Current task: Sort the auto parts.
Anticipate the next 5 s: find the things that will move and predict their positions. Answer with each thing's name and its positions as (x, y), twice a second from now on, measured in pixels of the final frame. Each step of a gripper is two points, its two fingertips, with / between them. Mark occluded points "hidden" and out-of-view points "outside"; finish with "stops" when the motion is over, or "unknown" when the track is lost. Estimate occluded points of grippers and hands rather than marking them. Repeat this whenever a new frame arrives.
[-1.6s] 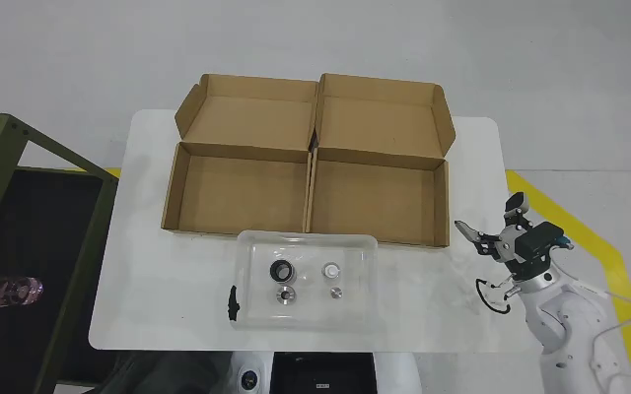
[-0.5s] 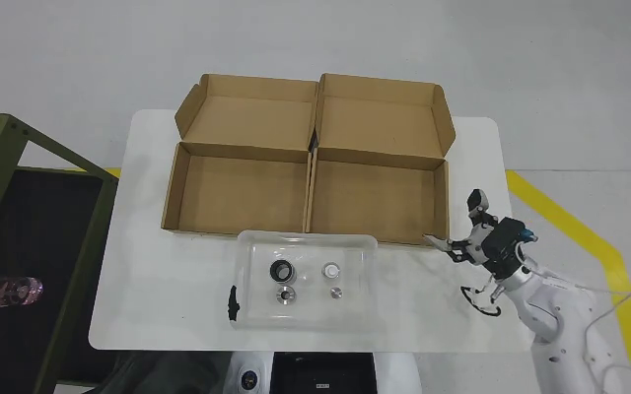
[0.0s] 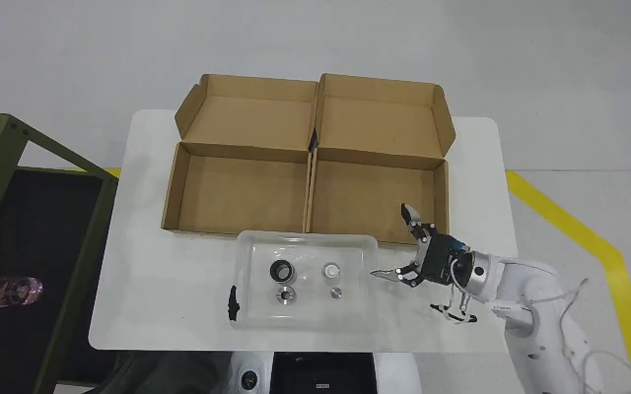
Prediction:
white plastic bottle: (331, 271) (331, 271) (331, 271) (331, 271) (327, 272) (323, 272) (320, 263) (330, 236) (341, 206) (342, 175) (336, 179)
robot's right gripper: (372, 277)/(396, 208) (335, 313)/(342, 237) (326, 322)/(326, 249) (325, 310)/(327, 243) (322, 287)/(324, 255) (314, 286)/(315, 267) (310, 277)/(310, 256) (322, 248)/(325, 226) (331, 215)/(336, 195) (332, 180)/(339, 164) (328, 180)/(335, 167)

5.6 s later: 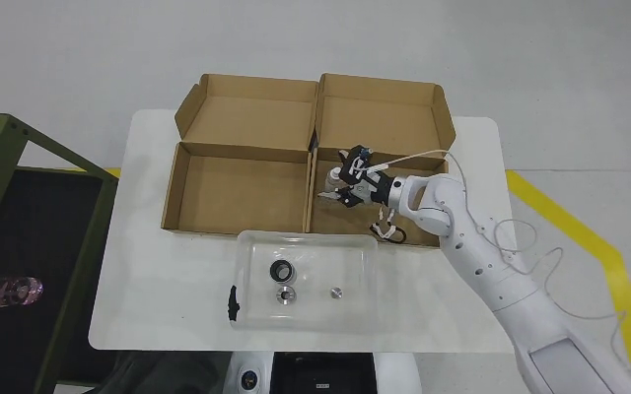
small silver-capped vial: (336, 293) (336, 293) (336, 293) hidden hidden (336, 293) (334, 290) (326, 278) (318, 266) (326, 243) (343, 219)
robot's right gripper: (318, 199)/(339, 157) (323, 232)/(343, 168) (321, 295)/(328, 222) (329, 322)/(326, 251) (336, 320)/(331, 254) (335, 314)/(330, 267) (332, 297)/(331, 288) (318, 295)/(317, 287) (303, 278)/(304, 268) (319, 246)/(321, 236) (334, 224)/(338, 214)

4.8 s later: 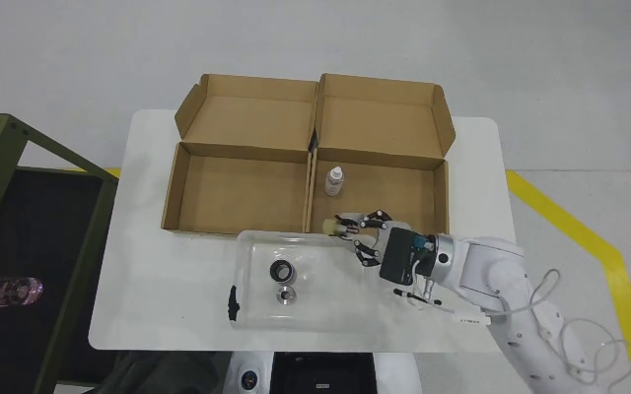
small silver-capped vial: (339, 228) (349, 206) (357, 187) (362, 184) (364, 184) hidden hidden hidden (360, 187) stops
robot's right gripper: (330, 232)/(333, 222) (340, 211)/(344, 202) (350, 187)/(354, 179) (353, 189)/(356, 182) (357, 189)/(360, 182) (357, 191)/(359, 185) (348, 200)/(357, 176) (343, 203)/(354, 174) (312, 249)/(318, 214) (289, 275)/(293, 239) (280, 289)/(282, 251)

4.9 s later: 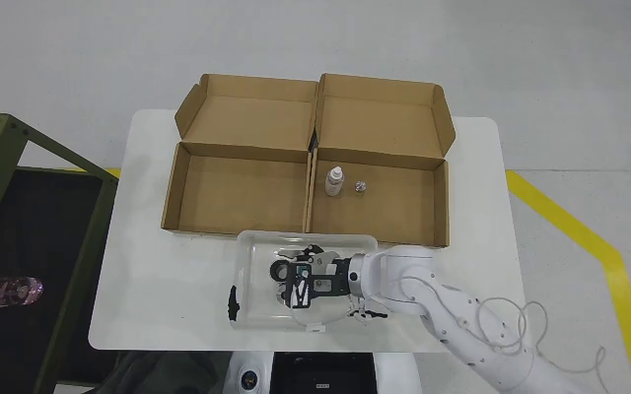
black cylindrical bearing: (282, 272) (282, 272) (281, 269) (279, 267) (272, 269) (268, 264) (269, 247) (270, 221) (270, 195) (274, 176) (278, 173)
robot's right gripper: (282, 288)/(283, 252) (277, 294)/(279, 248) (275, 282)/(278, 246) (274, 283)/(276, 249) (268, 284)/(269, 255) (264, 282)/(265, 251) (263, 267)/(265, 233) (263, 238)/(268, 205) (261, 210)/(268, 179) (265, 188)/(275, 161) (270, 184)/(281, 160)

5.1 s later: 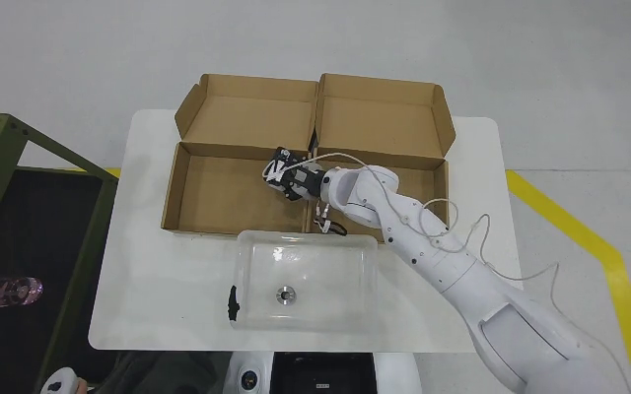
silver metal bushing: (286, 295) (286, 295) (286, 295) (286, 295) (286, 295) (286, 295) (286, 295) (285, 294) (284, 293) (280, 287) (276, 276)
robot's right gripper: (270, 185)/(281, 162) (271, 187)/(281, 164) (265, 191)/(283, 149) (247, 212)/(260, 163) (254, 271)/(259, 218) (272, 309)/(270, 258) (279, 308)/(278, 264) (282, 310)/(280, 269) (280, 306)/(278, 275) (273, 297)/(272, 279) (267, 287)/(267, 267)

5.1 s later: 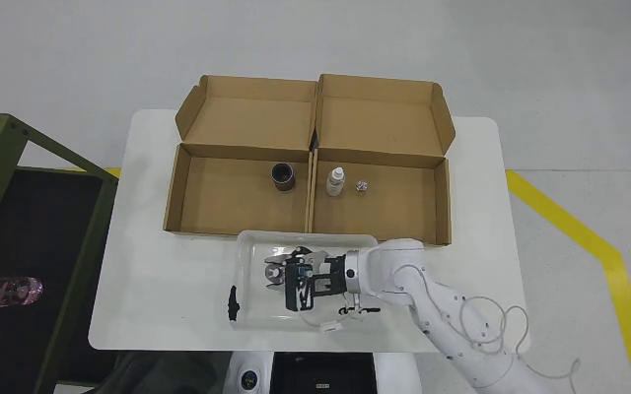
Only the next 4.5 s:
silver metal bushing: (276, 273) (279, 257) (279, 238) (277, 212) (277, 197) hidden hidden hidden hidden hidden
robot's right gripper: (267, 284)/(267, 264) (270, 269)/(271, 247) (270, 252)/(273, 229) (265, 223)/(269, 201) (265, 201)/(269, 183) (267, 206)/(270, 189) (267, 210)/(269, 194) (269, 212)/(271, 197) (269, 216)/(273, 195) (255, 210)/(258, 185)

